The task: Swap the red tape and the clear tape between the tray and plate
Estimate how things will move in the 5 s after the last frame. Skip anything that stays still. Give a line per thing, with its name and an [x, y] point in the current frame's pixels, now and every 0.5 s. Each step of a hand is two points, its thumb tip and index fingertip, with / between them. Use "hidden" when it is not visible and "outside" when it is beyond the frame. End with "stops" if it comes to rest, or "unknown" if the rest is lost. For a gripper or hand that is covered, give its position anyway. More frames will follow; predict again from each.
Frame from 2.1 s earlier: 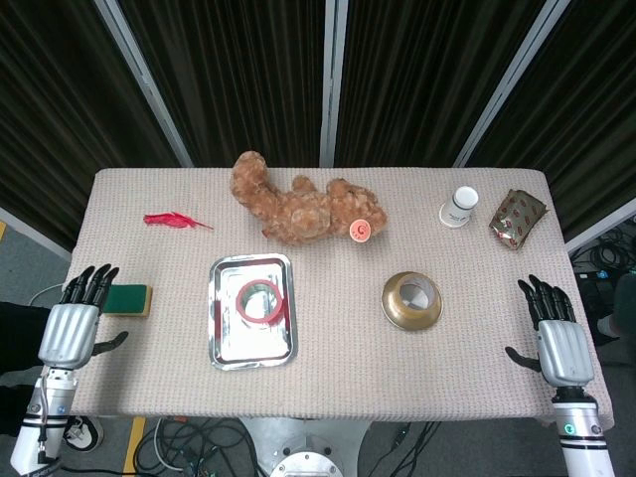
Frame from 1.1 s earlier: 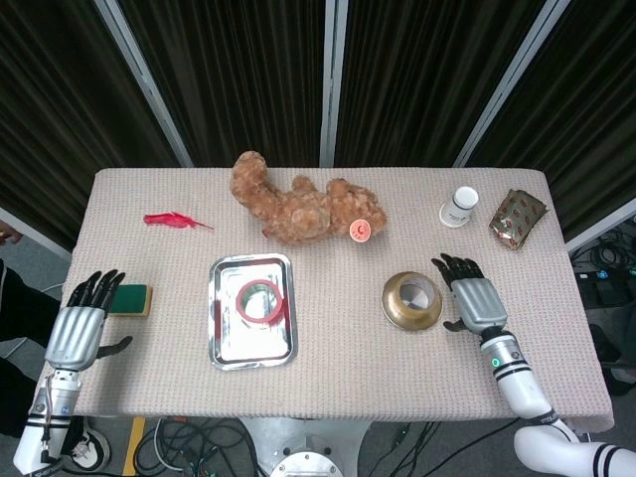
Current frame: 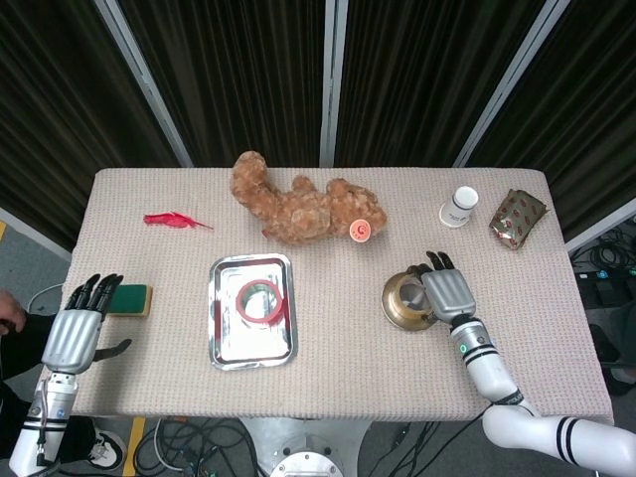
red tape roll: [259, 301] [259, 301] [259, 301] [259, 301] [259, 301] [259, 301] [259, 301] [258, 300] [281, 293] [320, 283] [335, 281]
clear yellowish tape roll: [414, 297] [395, 297] [343, 339] [338, 344] stops
left robot hand: [130, 341]/[122, 276] [129, 339]/[121, 274] [121, 340]/[109, 275] [124, 340]/[114, 276] [161, 331]/[163, 266] [230, 331]/[255, 268] [253, 335]/[279, 279] [252, 323]/[277, 280] [271, 316]/[302, 272] [307, 306]/[344, 267] [319, 303]/[361, 259]
right robot hand: [423, 318]/[408, 270] [406, 319]/[388, 270] [360, 357]/[328, 315] [361, 357]/[325, 306] [409, 326]/[390, 260] [494, 299]/[504, 224] [516, 296]/[534, 221] [522, 298]/[539, 225] [528, 296]/[550, 223] [556, 292]/[599, 221] [558, 295]/[601, 223]

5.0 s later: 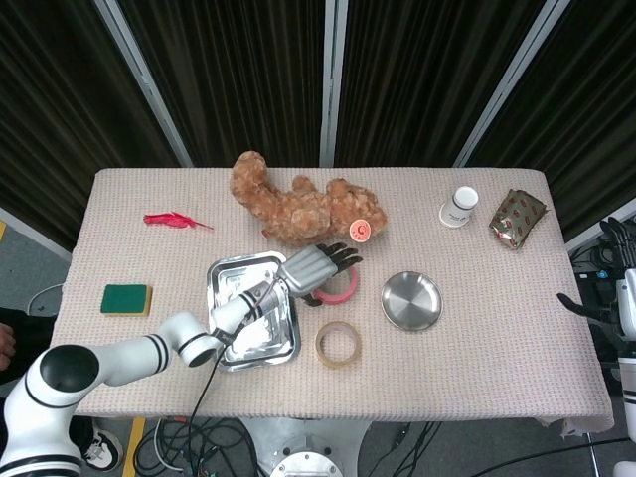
clear yellowish tape roll: [338, 344] [338, 344] [338, 344] [338, 344] [338, 344] [335, 340] [308, 326] [253, 309] [247, 303] stops
left robot hand: [319, 303]/[361, 259] [297, 312]/[340, 262] [303, 357]/[359, 320] [309, 362]/[368, 338] [314, 365]/[372, 347] [316, 359]/[364, 342] [291, 347]/[335, 323] [239, 334]/[278, 297] [229, 330]/[267, 286] [168, 321]/[180, 262] [118, 326]/[108, 261]
right robot hand: [558, 295]/[601, 223] [542, 299]/[578, 227] [537, 303]/[572, 232] [534, 302]/[566, 229] [532, 299]/[565, 225] [534, 300]/[570, 227] [531, 299]/[562, 225] [521, 300]/[544, 228] [506, 304]/[521, 231] [437, 311]/[423, 245] [373, 310]/[345, 251]

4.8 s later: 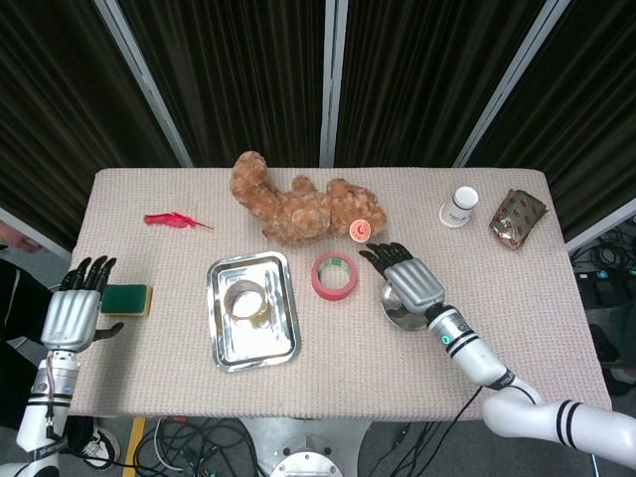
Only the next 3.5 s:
red tape roll: [334, 276] [334, 276] [334, 276] [333, 277] [362, 276] [403, 290] [411, 296] [411, 297]
left robot hand: [122, 324]/[114, 259] [111, 330]/[98, 264] [106, 334]/[95, 268] [108, 333]/[98, 268] [112, 333]/[103, 268] [118, 333]/[109, 268] stops
right robot hand: [389, 312]/[360, 252] [351, 306]/[324, 248] [344, 304]/[318, 248] [338, 303]/[314, 246] [364, 302]/[344, 241] [405, 316]/[389, 252] [414, 323]/[398, 261] [416, 328]/[399, 262]

